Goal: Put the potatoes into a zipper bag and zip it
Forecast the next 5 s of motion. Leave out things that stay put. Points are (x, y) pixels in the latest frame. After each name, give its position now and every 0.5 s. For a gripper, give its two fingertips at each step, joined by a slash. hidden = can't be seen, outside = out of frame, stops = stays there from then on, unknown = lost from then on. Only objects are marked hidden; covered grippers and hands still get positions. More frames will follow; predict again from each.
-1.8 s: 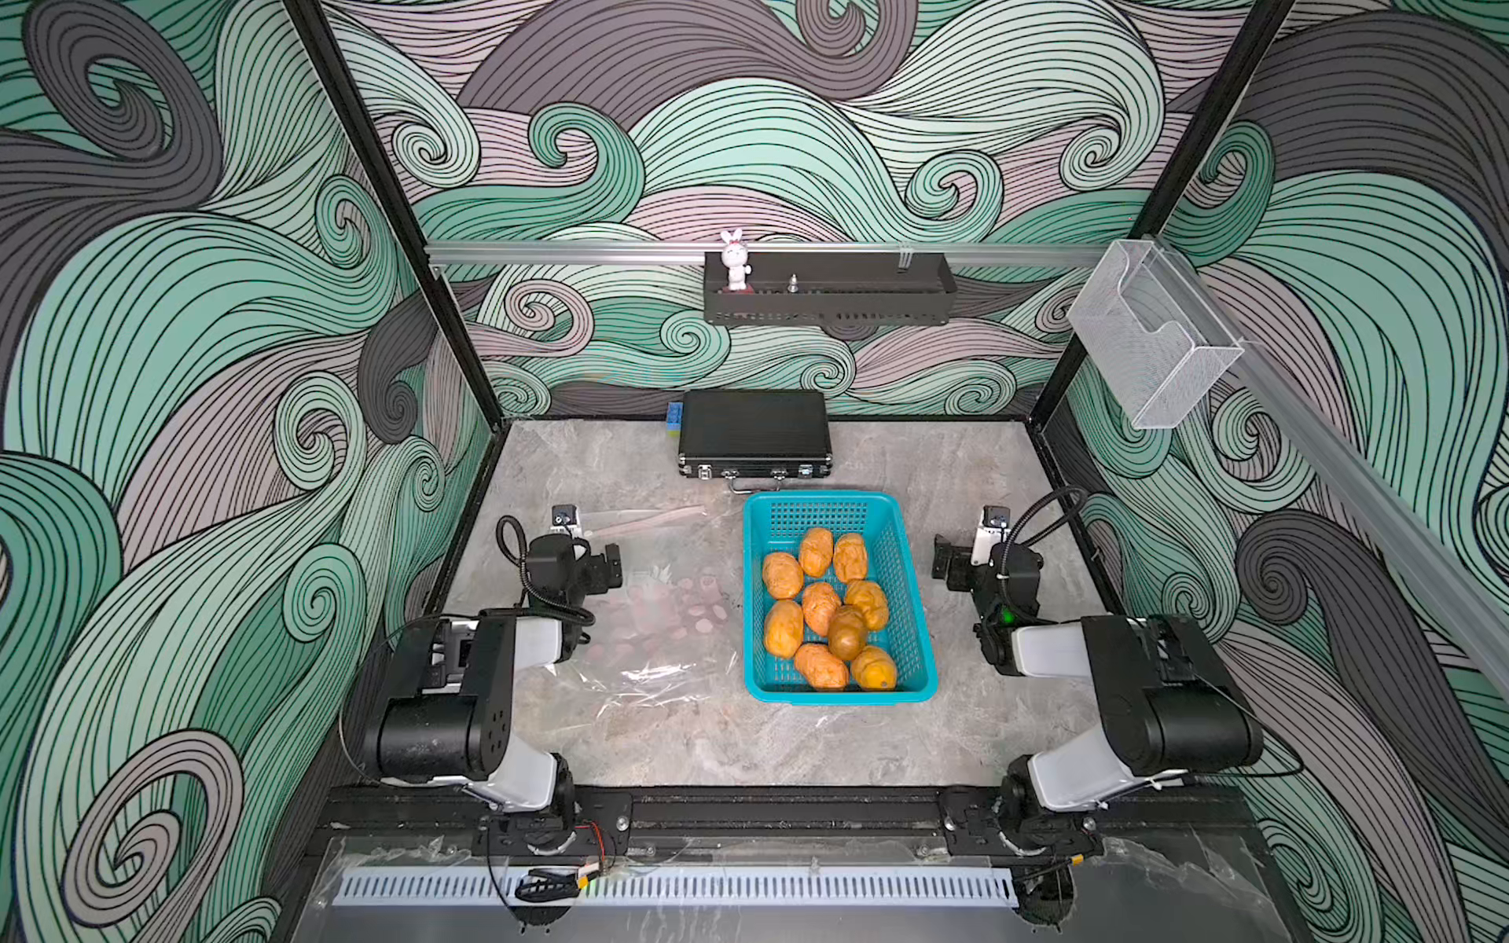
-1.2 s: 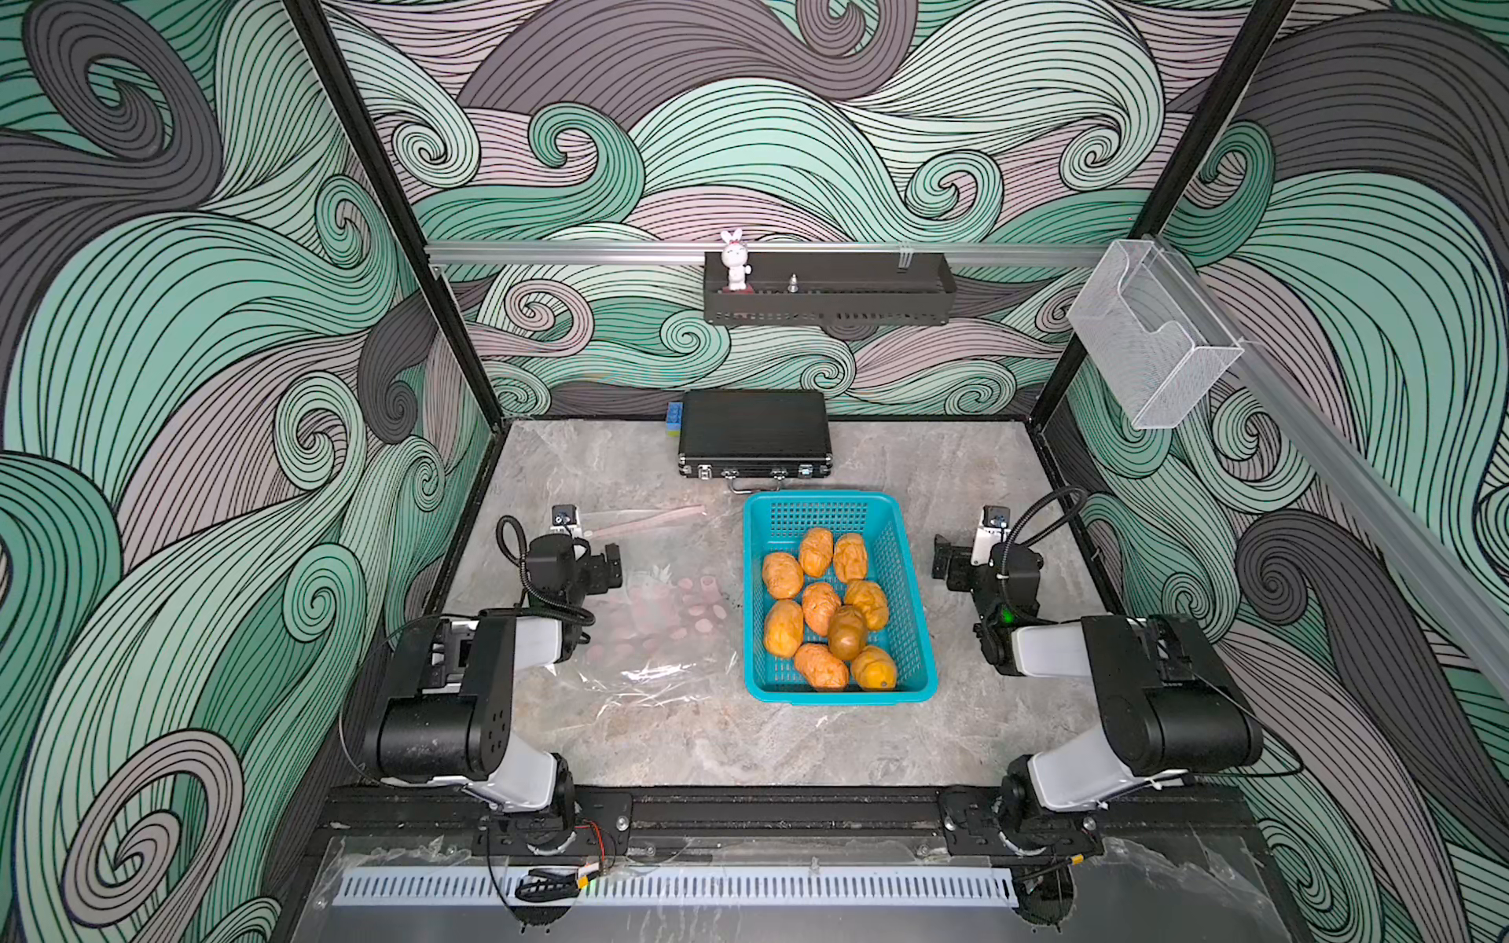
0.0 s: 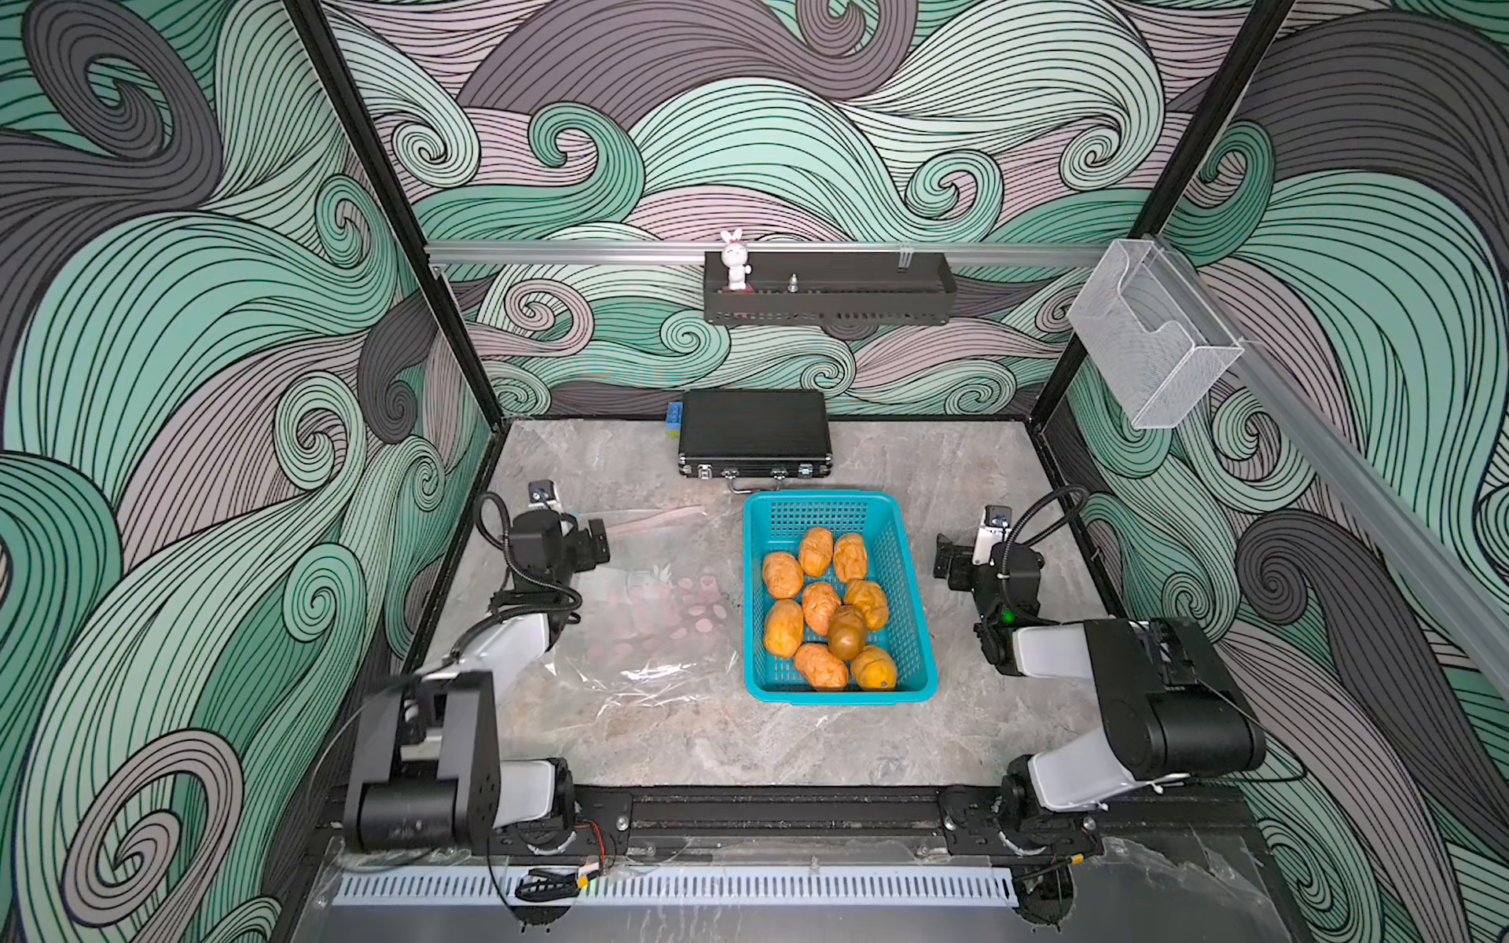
clear zipper bag with pink dots: (656, 599) (656, 599) (656, 599) (656, 599) (656, 599) (656, 599) (656, 599) (656, 599) (656, 599) (659, 587) (651, 564)
robot's left gripper: (535, 534)/(593, 523) (494, 539)/(540, 496) (541, 572)/(563, 530) (555, 574)/(574, 538) (581, 554)/(586, 546) (580, 545)/(598, 521) (595, 560)/(612, 537) (616, 549)/(623, 534) (635, 546)/(642, 530) (643, 538)/(644, 537) (642, 484)/(643, 484)
robot's right gripper: (943, 537)/(1000, 543) (1014, 486)/(1061, 518) (907, 531)/(944, 544) (892, 541)/(927, 552) (888, 545)/(924, 555) (889, 548)/(925, 557) (889, 548)/(925, 557) (888, 550)/(924, 559) (889, 554)/(926, 563) (891, 555)/(928, 563) (880, 551)/(907, 546)

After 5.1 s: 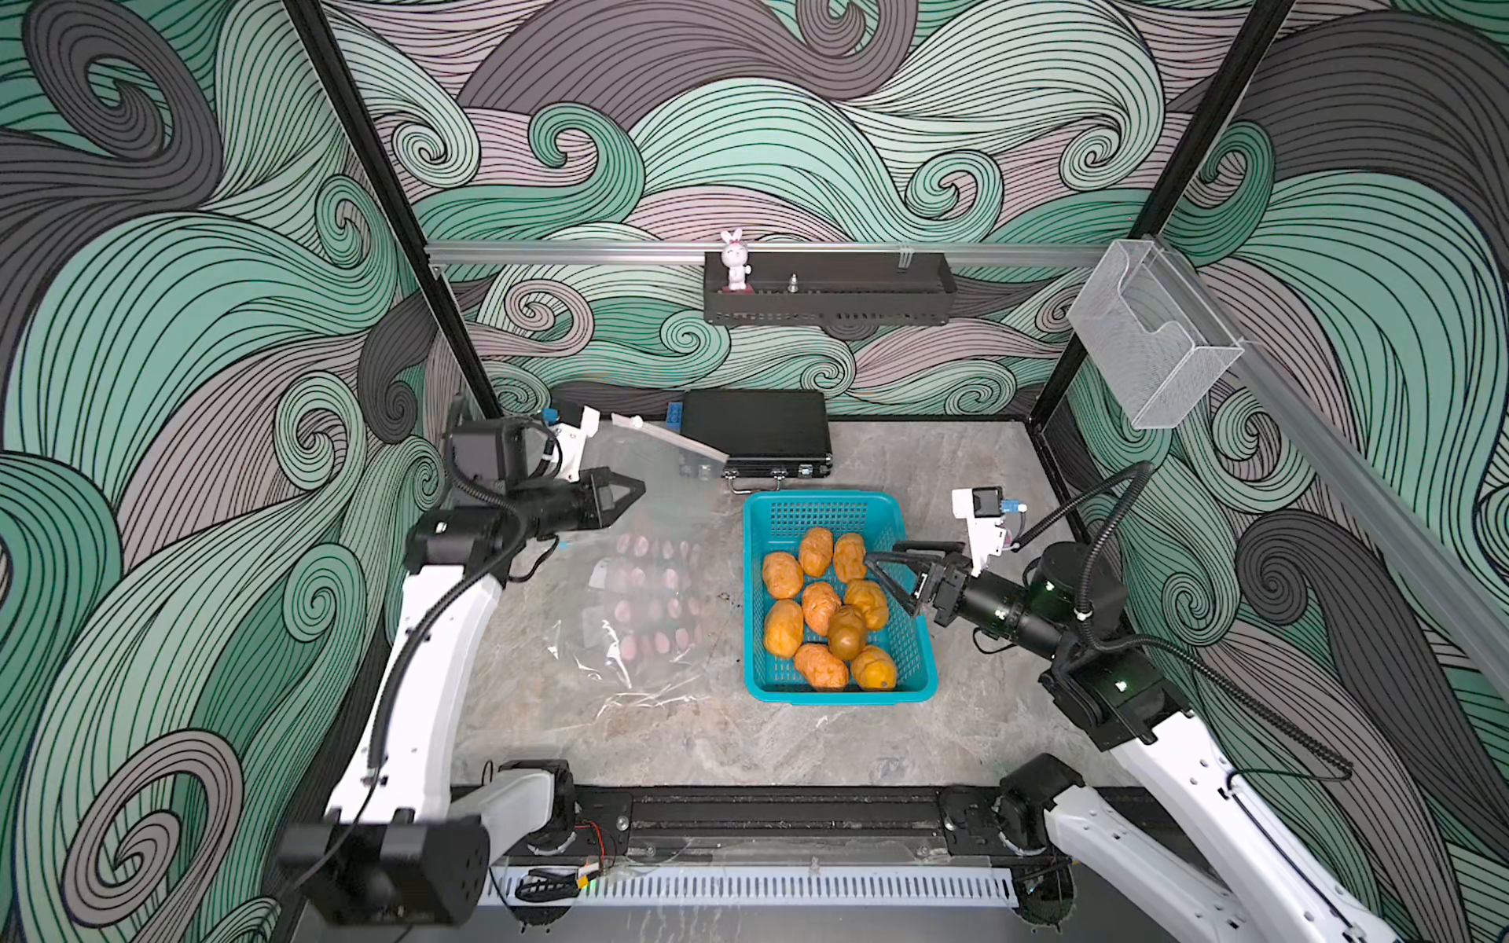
clear zipper bag with pink dots: (648, 559) (685, 615) (721, 671) (718, 667) (688, 625) (665, 599) (655, 601) (647, 600) (644, 599) (647, 595) (662, 581)
robot's left gripper: (640, 488)/(641, 488) (653, 563)/(654, 566) (672, 634)/(672, 638) (676, 650)/(676, 654) (674, 575)/(675, 578) (658, 522)/(660, 524) (655, 519)/(657, 520) (655, 519)/(657, 521) (654, 519)/(656, 521) (653, 520)/(655, 521) (665, 527)/(666, 529)
robot's right gripper: (869, 555)/(893, 546) (870, 579)/(883, 528) (857, 641)/(863, 555) (860, 653)/(863, 574) (844, 679)/(857, 613) (752, 665)/(773, 596) (680, 622)/(715, 567) (681, 595)/(718, 546) (656, 591)/(694, 543) (674, 565)/(702, 534) (691, 541)/(711, 521)

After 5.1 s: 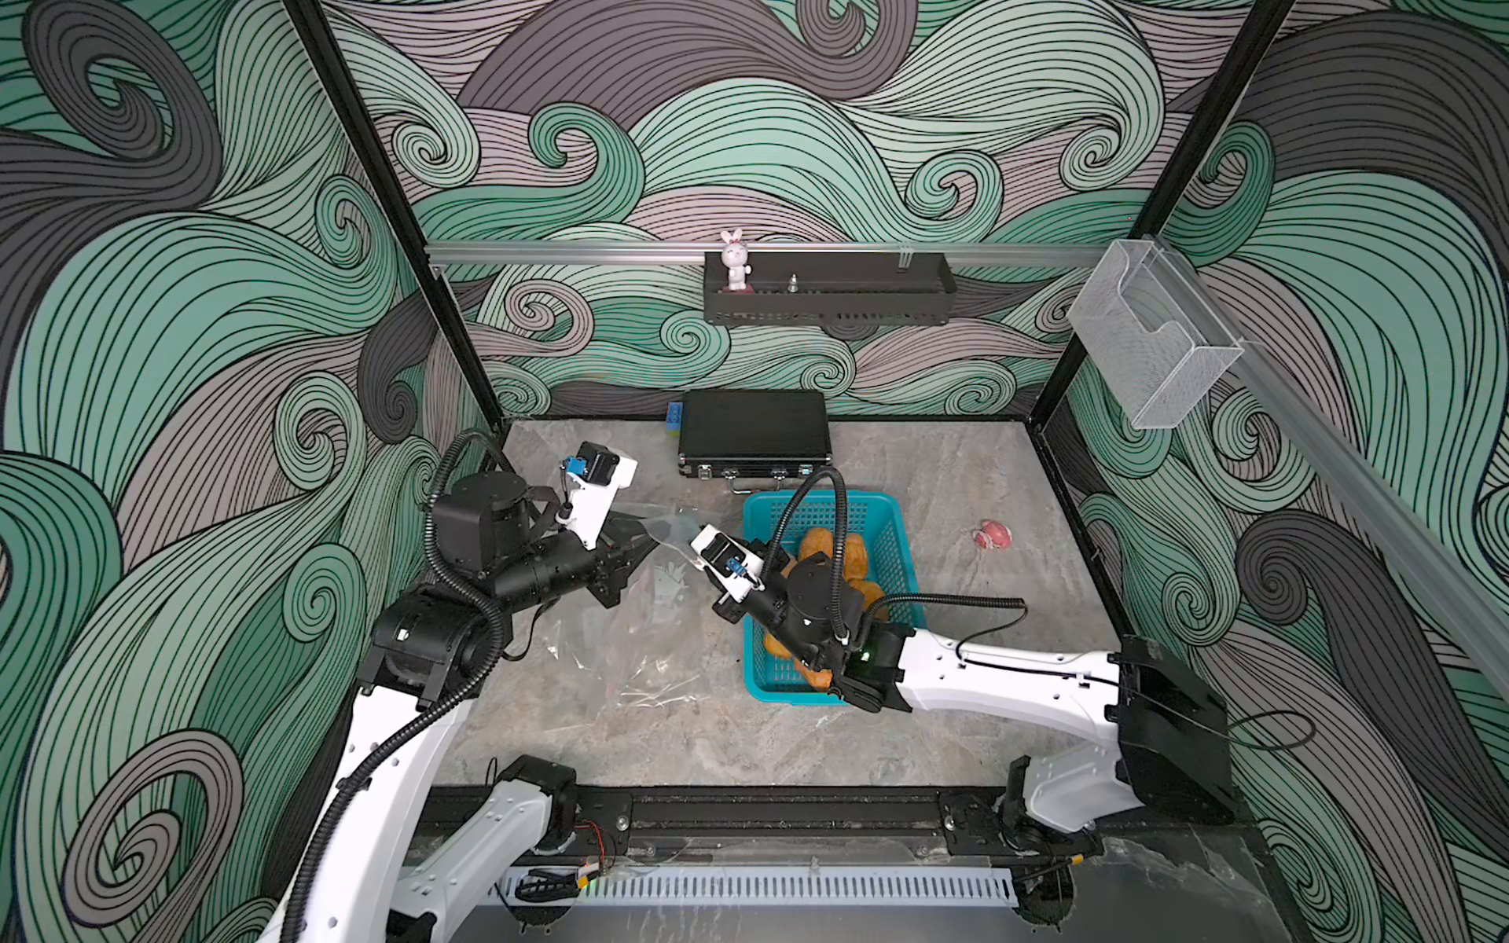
clear zipper bag with pink dots: (665, 578) (724, 540) (728, 536) (713, 537) (710, 545) (714, 549) (719, 554) (719, 552) (697, 566) (676, 567) (664, 525)
robot's left gripper: (666, 529)/(668, 530) (600, 513)/(663, 540) (663, 535)/(697, 551) (656, 531)/(692, 556) (696, 563)/(732, 589) (709, 554)/(738, 574) (716, 548)/(737, 561) (724, 556)/(726, 557) (684, 531)/(687, 532) (686, 537)/(688, 537) (649, 506)/(651, 505)
robot's right gripper: (693, 539)/(702, 530) (760, 512)/(761, 512) (765, 533)/(766, 533) (748, 531)/(749, 530) (732, 535)/(733, 535) (731, 537)/(732, 537) (732, 538)/(733, 538) (734, 538)/(735, 538) (733, 530)/(763, 528) (755, 555)/(776, 533) (742, 653)/(759, 588)

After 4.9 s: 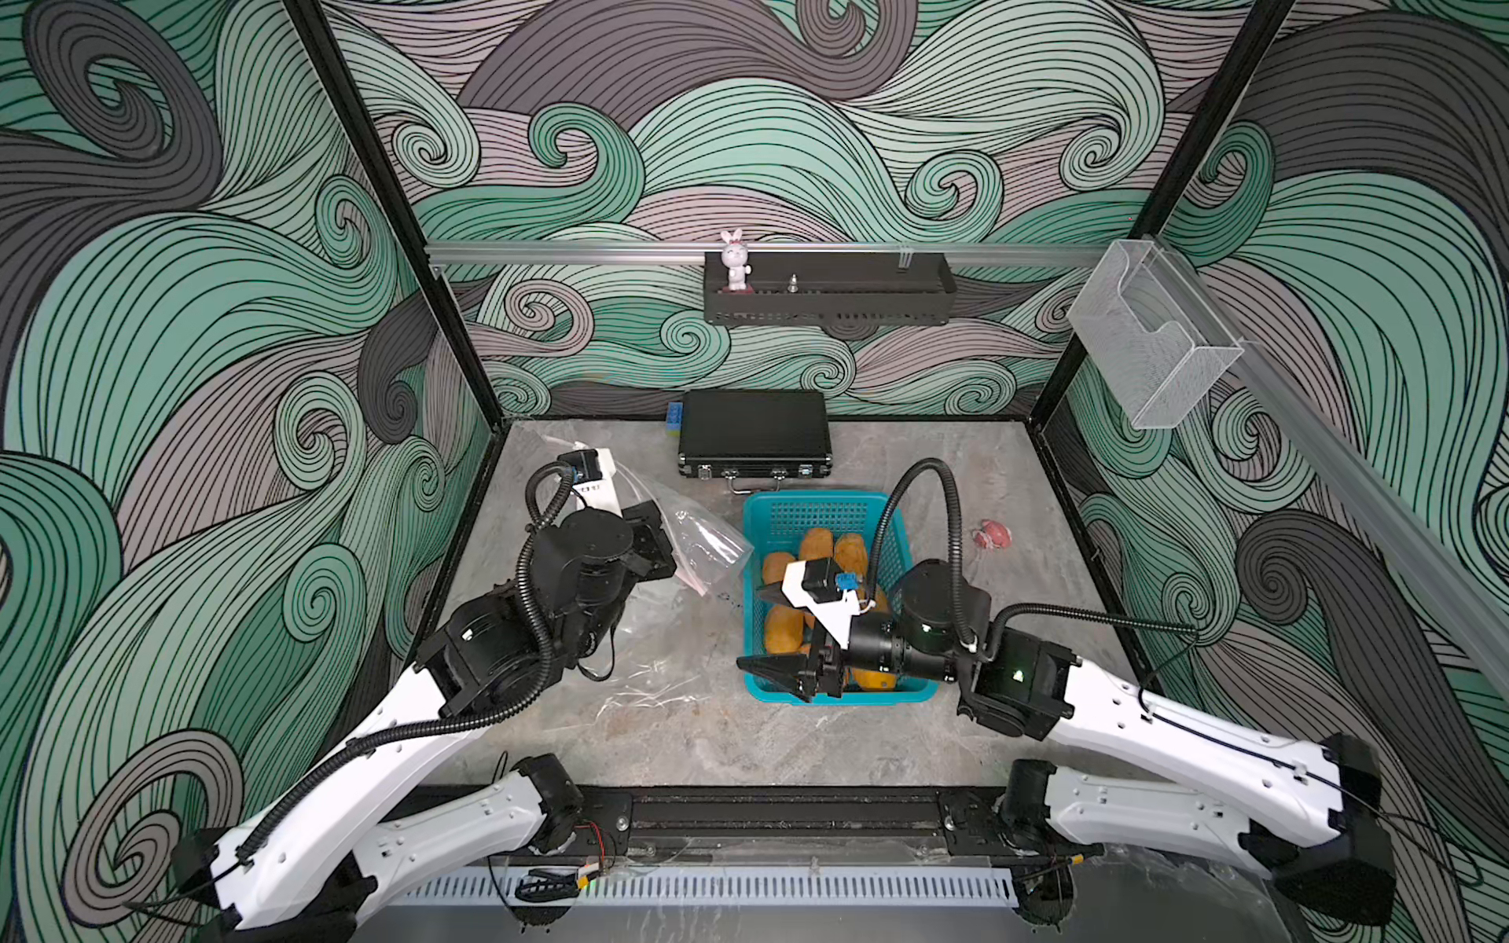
clear zipper bag with pink dots: (665, 523) (661, 533) (668, 549) (698, 582) (710, 592) (721, 611) (729, 653) (726, 661) (724, 665) (724, 654) (727, 642)
robot's left gripper: (653, 506)/(655, 505) (644, 511)/(646, 510) (646, 520)/(648, 519) (641, 575)/(685, 573) (589, 567)/(634, 595) (656, 576)/(695, 616) (673, 564)/(708, 593) (625, 572)/(664, 584) (535, 581)/(587, 583) (519, 587)/(572, 588) (522, 588)/(576, 591)
robot's right gripper: (741, 652)/(757, 592) (723, 615)/(735, 570) (705, 555)/(706, 554) (732, 536)/(733, 534) (733, 559)/(733, 557) (733, 532)/(733, 531) (738, 532)/(739, 531) (773, 738)/(764, 675) (734, 783)/(711, 728) (714, 754)/(689, 720) (689, 717)/(686, 713)

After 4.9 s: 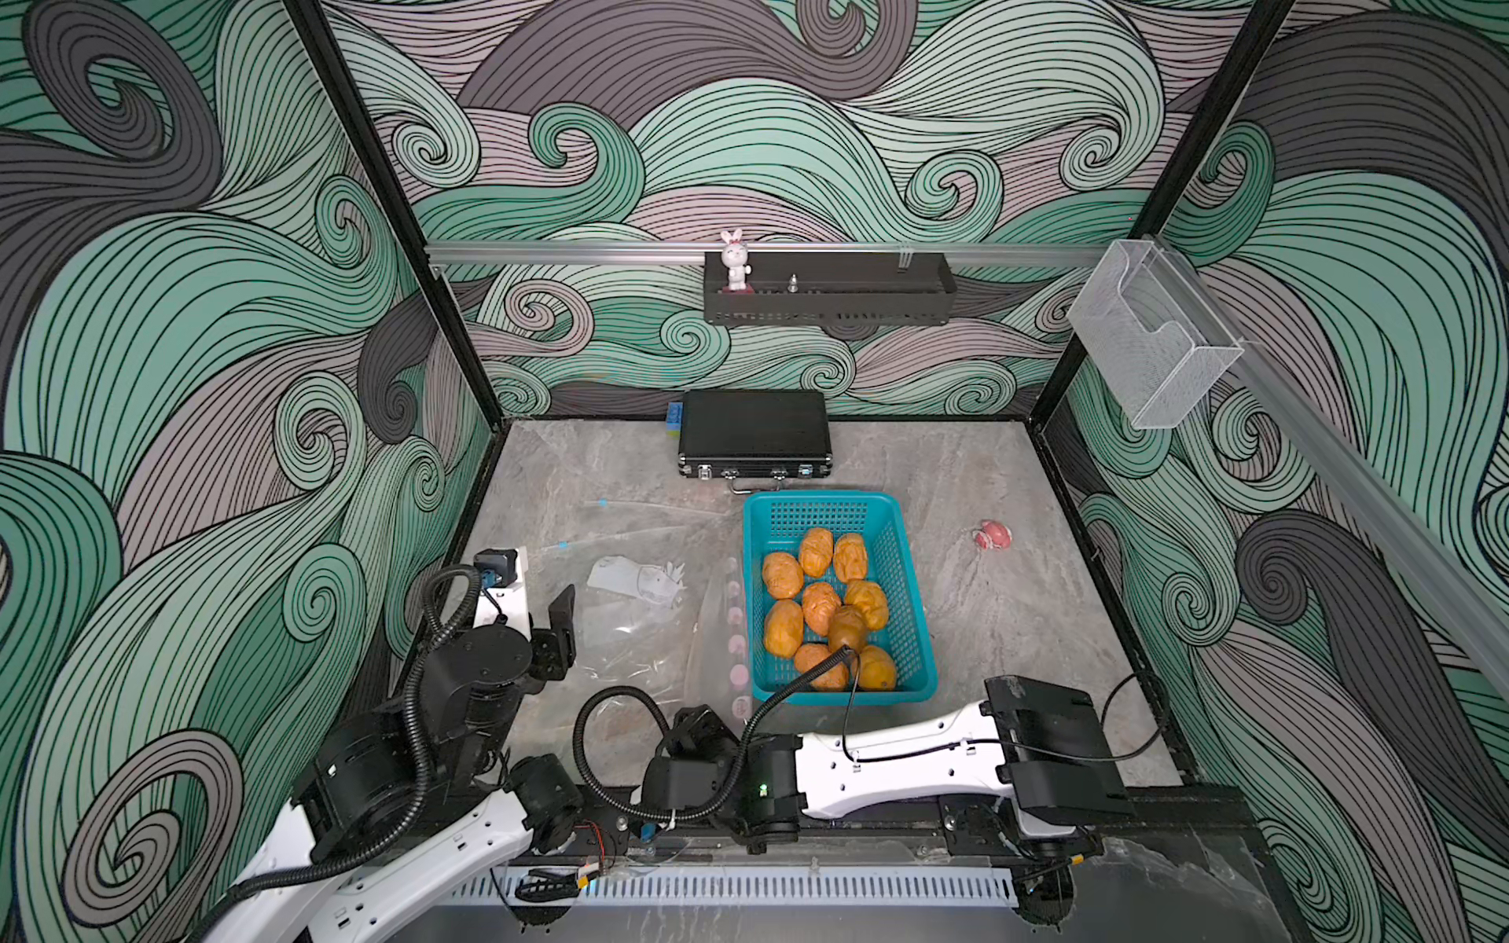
clear zipper bag with pink dots: (724, 646) (740, 627) (754, 620) (758, 623) (763, 626) (765, 634) (757, 636) (705, 561) (674, 523) (703, 556) (705, 552)
robot's left gripper: (519, 587)/(573, 589) (529, 585)/(584, 593) (628, 598)/(672, 638) (688, 581)/(722, 624) (714, 568)/(738, 597) (715, 556)/(735, 577) (721, 580)/(722, 582) (617, 529)/(619, 530) (633, 533)/(635, 533) (714, 569)/(716, 570) (723, 567)/(725, 567)
robot's right gripper: (695, 727)/(682, 712) (712, 667)/(712, 666) (775, 571)/(776, 570) (779, 566)/(780, 564) (780, 568)/(780, 567) (779, 572)/(779, 571) (781, 575)/(781, 574) (780, 571)/(813, 523) (766, 556)/(795, 531) (750, 541)/(783, 530) (727, 535)/(756, 530)

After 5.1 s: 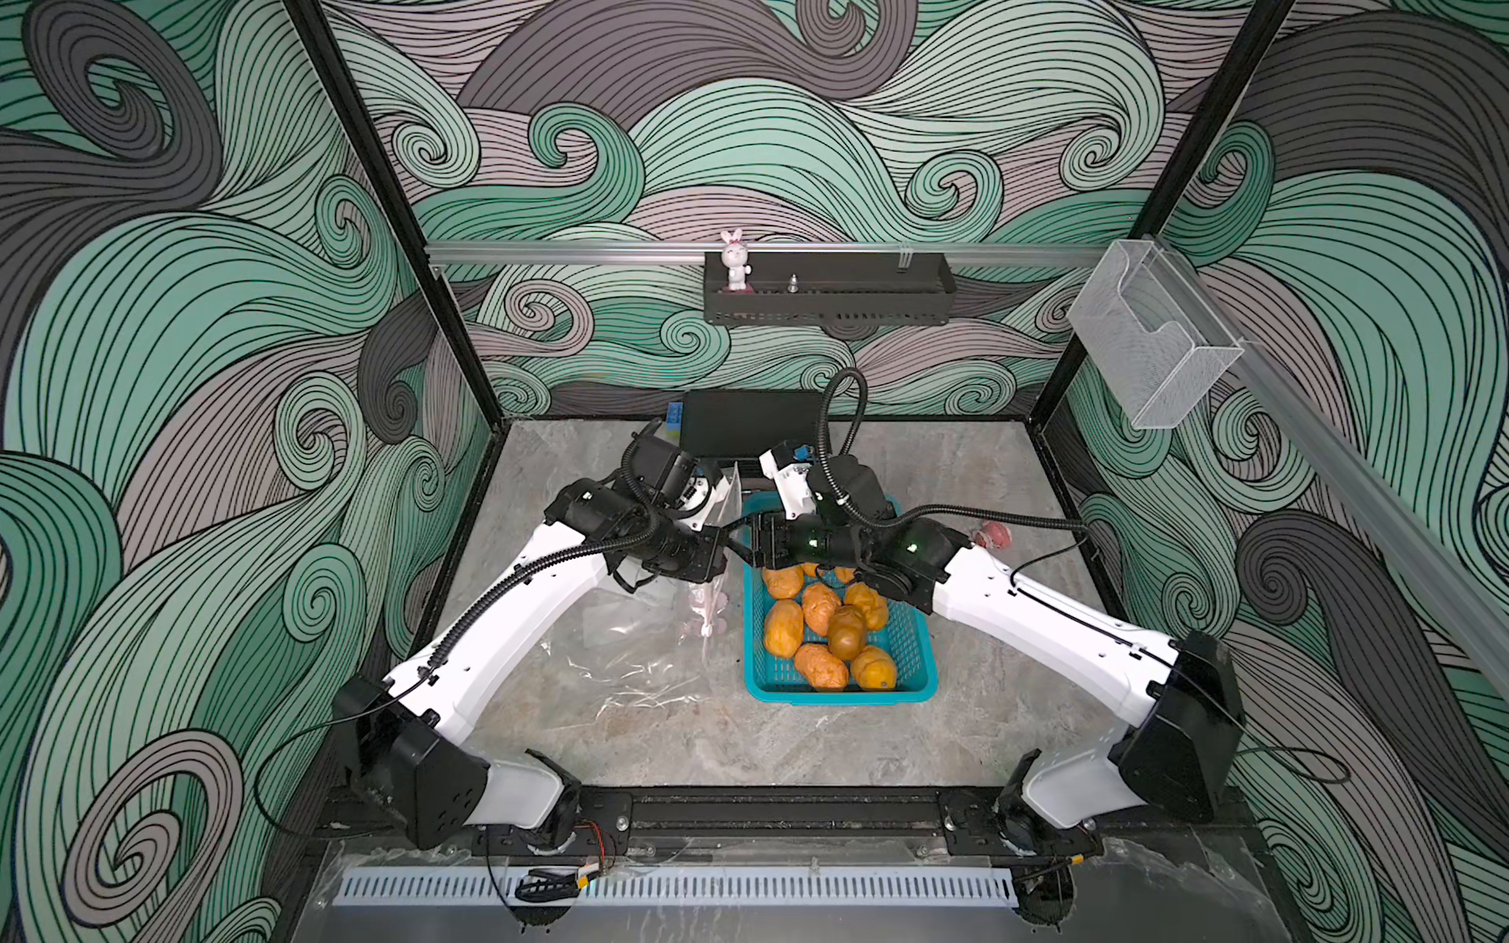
clear zipper bag with pink dots: (705, 552) (707, 553) (701, 527) (693, 509) (698, 566) (700, 591) stops
brownish potato: (846, 632) (846, 632) (846, 632) (847, 631) (848, 630) (846, 622) (844, 594) (776, 533) stops
robot's left gripper: (723, 568)/(725, 568) (718, 575)/(720, 575) (687, 548)/(690, 548) (670, 540)/(672, 540) (737, 591)/(739, 592) (745, 598)/(747, 598) stops
robot's right gripper: (722, 535)/(750, 530) (735, 543)/(736, 543) (720, 545)/(751, 538) (831, 583)/(872, 578) (834, 635)/(877, 630) (843, 633)/(865, 631) (845, 603)/(863, 601) (784, 543)/(797, 543) stops

